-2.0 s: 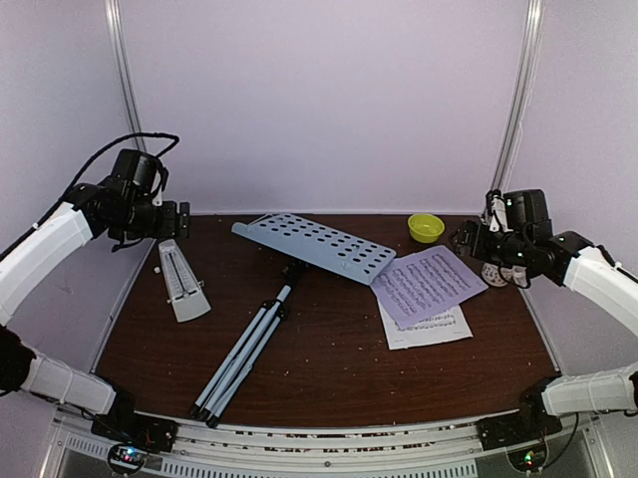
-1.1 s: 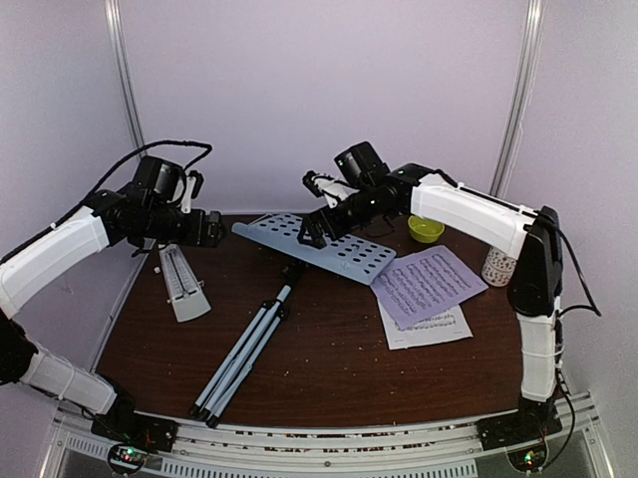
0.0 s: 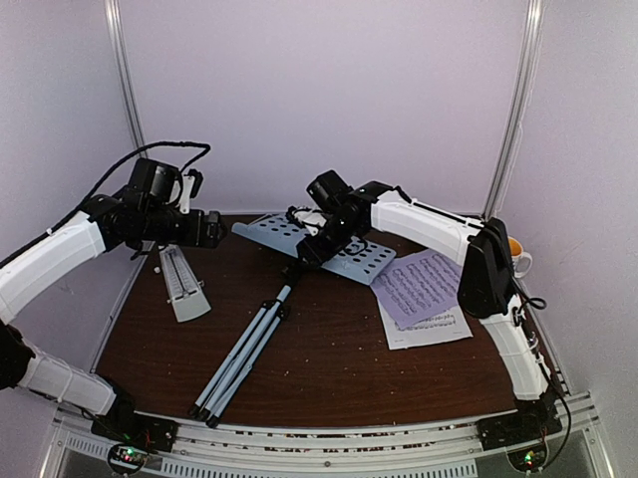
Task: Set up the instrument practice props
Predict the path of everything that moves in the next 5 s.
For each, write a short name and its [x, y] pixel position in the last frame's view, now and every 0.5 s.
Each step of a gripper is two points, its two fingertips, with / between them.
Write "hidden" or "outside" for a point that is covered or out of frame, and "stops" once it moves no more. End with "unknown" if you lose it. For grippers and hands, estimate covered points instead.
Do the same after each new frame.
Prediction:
light blue music stand: [289, 286] [289, 286] [290, 286] [299, 281] [311, 219] [318, 172] [314, 155] [315, 144] [315, 142] [323, 138] [327, 134]
left gripper: [226, 230]/[217, 227] [222, 227]/[213, 224] [222, 228]/[213, 225] [219, 219]/[210, 217] [210, 206]/[199, 205] [232, 230]/[214, 227] [278, 240]/[257, 238] [292, 230]/[273, 229] [292, 226]/[276, 225] [300, 222]/[290, 222] [303, 222]/[294, 221]
right gripper: [301, 262]/[313, 259] [310, 259]/[321, 256] [313, 263]/[323, 259] [319, 258]/[327, 254] [336, 194]/[343, 190] [345, 158]/[350, 154] [339, 152]/[344, 148] [336, 148]/[341, 144] [336, 147]/[341, 143] [343, 144]/[348, 140] [349, 142]/[354, 138]

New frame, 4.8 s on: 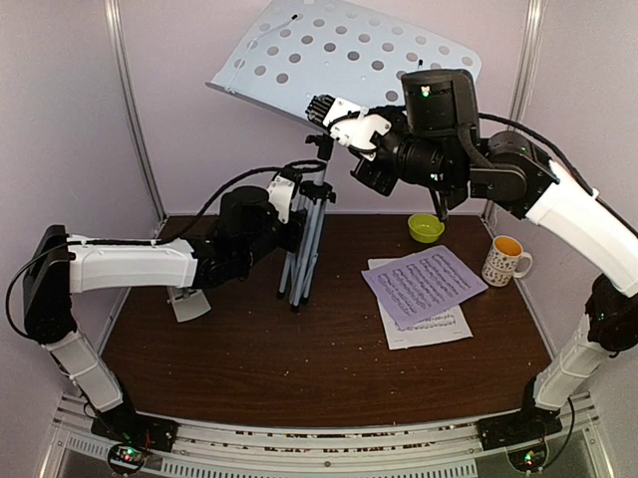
light blue music stand: [327, 134] [327, 134] [322, 136] [314, 138] [311, 141] [310, 143] [296, 141] [282, 139] [274, 137] stops
left gripper: [304, 218]/[296, 218] [300, 229]/[291, 228] [291, 241]/[282, 239] [284, 249]/[275, 247] [284, 249]/[275, 247] [284, 249]/[275, 247] [278, 245]/[269, 244] [272, 245]/[263, 244] stops
right gripper: [347, 142]/[352, 138] [353, 141]/[358, 137] [355, 136]/[360, 132] [348, 130]/[353, 126] [327, 71]/[347, 77] [320, 128]/[348, 136] [321, 257]/[344, 262] [309, 291]/[326, 288] [291, 282]/[308, 275] [286, 268]/[303, 264] [296, 266]/[307, 262]

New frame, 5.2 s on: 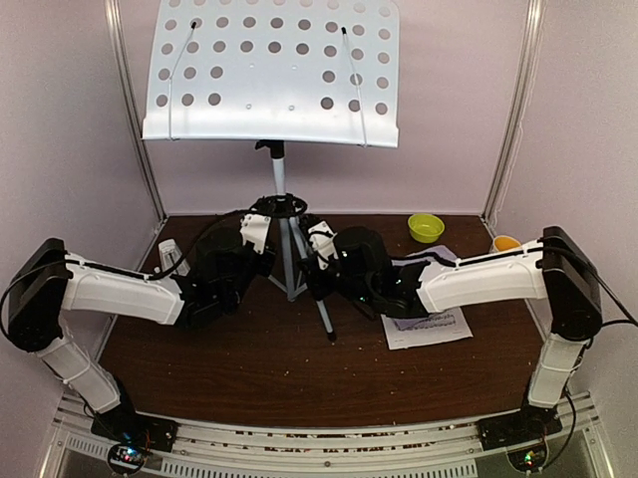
light blue music stand: [276, 139] [283, 144] [282, 138] [286, 135] [288, 133] [289, 133] [289, 133] [295, 132] [291, 134] stops
left gripper: [269, 249]/[260, 248] [271, 258]/[262, 256] [270, 251]/[261, 249] [272, 245]/[263, 243] [273, 248]/[262, 246] [272, 282]/[251, 279] [270, 282]/[250, 281] [268, 277]/[256, 277] [262, 278]/[251, 278] stops
right gripper: [299, 265]/[309, 262] [308, 272]/[318, 269] [313, 258]/[322, 255] [313, 254]/[322, 251] [316, 250]/[325, 247] [319, 254]/[333, 250] [326, 282]/[339, 277] [331, 283]/[341, 279] [331, 289]/[342, 285] [332, 286]/[342, 282] [348, 279]/[358, 275]

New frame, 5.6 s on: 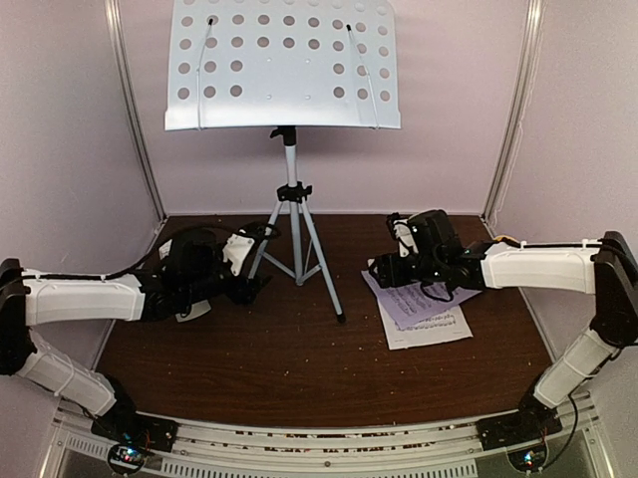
purple music sheet: [425, 285] [425, 285] [425, 285] [425, 285] [425, 285] [425, 286] [414, 303] [414, 309] stops
white music sheet: [418, 302] [418, 302] [418, 302] [418, 302] [418, 302] [418, 302] [418, 321] [426, 327] stops
left gripper: [271, 280]/[251, 278] [264, 265]/[246, 264] [263, 265]/[246, 264] [263, 265]/[246, 264] [261, 260]/[244, 260] [259, 261]/[242, 261] [259, 262]/[242, 262] [263, 266]/[246, 265] [259, 263]/[242, 263] stops
right gripper: [369, 270]/[379, 266] [353, 267]/[356, 254] [348, 280]/[345, 266] [352, 283]/[348, 270] [364, 296]/[359, 284] [375, 308]/[371, 300] [383, 337]/[387, 332] [393, 352]/[394, 347] [379, 360]/[371, 346] [398, 369]/[388, 353] [373, 353]/[366, 342]

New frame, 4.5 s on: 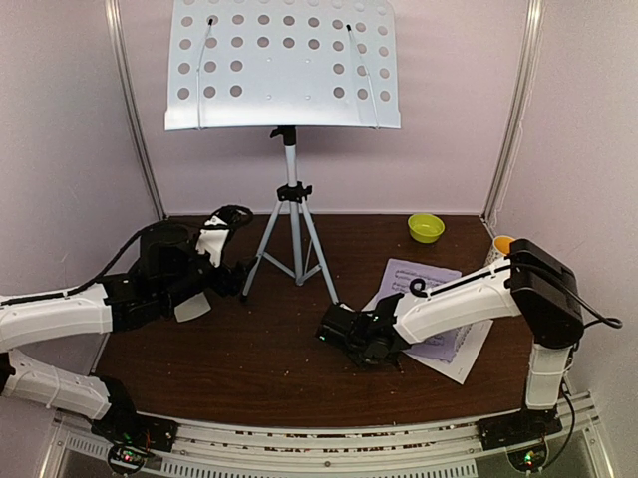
purple music sheet: [415, 309] [416, 308] [416, 308] [416, 308] [417, 307] [419, 302] [387, 303] [359, 315] [355, 321] [357, 327] [351, 328]
left gripper: [254, 262]/[238, 262] [255, 264]/[239, 264] [260, 269]/[245, 267] [257, 267]/[242, 265] [256, 267]/[242, 265] [256, 266]/[242, 264] [264, 276]/[250, 270] [292, 313]/[281, 303] [314, 336]/[304, 323] [331, 333]/[319, 319] [338, 323]/[330, 313]
right gripper: [400, 369]/[389, 354] [373, 353]/[366, 341] [376, 349]/[369, 338] [394, 368]/[389, 350] [392, 373]/[391, 352] [393, 355]/[391, 342] [357, 352]/[362, 348] [342, 378]/[347, 374] [342, 387]/[347, 383] [347, 392]/[352, 388] [341, 397]/[349, 390]

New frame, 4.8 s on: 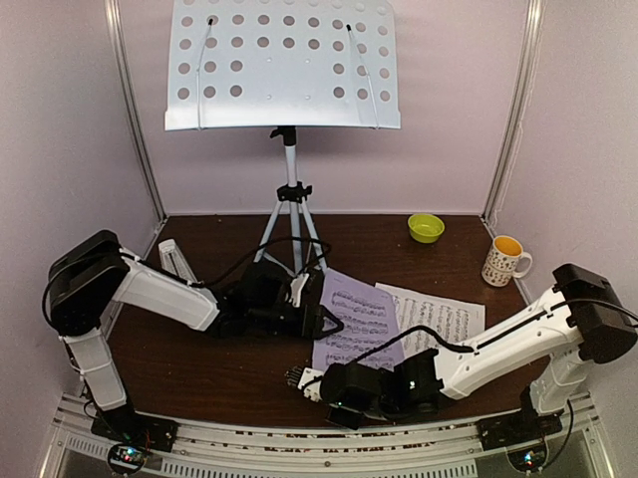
light blue music stand: [287, 131] [287, 131] [287, 131] [287, 131] [287, 131] [287, 131] [287, 131] [287, 131] [283, 129] [295, 138] [304, 144]
purple music sheet: [357, 330] [344, 327] [333, 299] [338, 276] [360, 247] [425, 203] [445, 207] [448, 208] [450, 204] [465, 203] [480, 200]
left gripper: [344, 327]/[333, 314] [332, 319]/[326, 313] [306, 301]/[303, 298] [301, 283]/[298, 281] [306, 265]/[299, 263] [320, 266]/[300, 264] [326, 260]/[305, 257] [330, 240]/[308, 240] [325, 242]/[310, 242] [332, 258]/[320, 256] [338, 268]/[326, 266]
right gripper: [350, 395]/[355, 391] [331, 399]/[343, 389] [377, 348]/[404, 322] [376, 312]/[403, 295] [401, 259]/[406, 256] [455, 224]/[459, 221] [468, 228]/[472, 225] [472, 230]/[476, 227] [474, 227]/[478, 224] [484, 223]/[488, 220] [497, 221]/[501, 218]

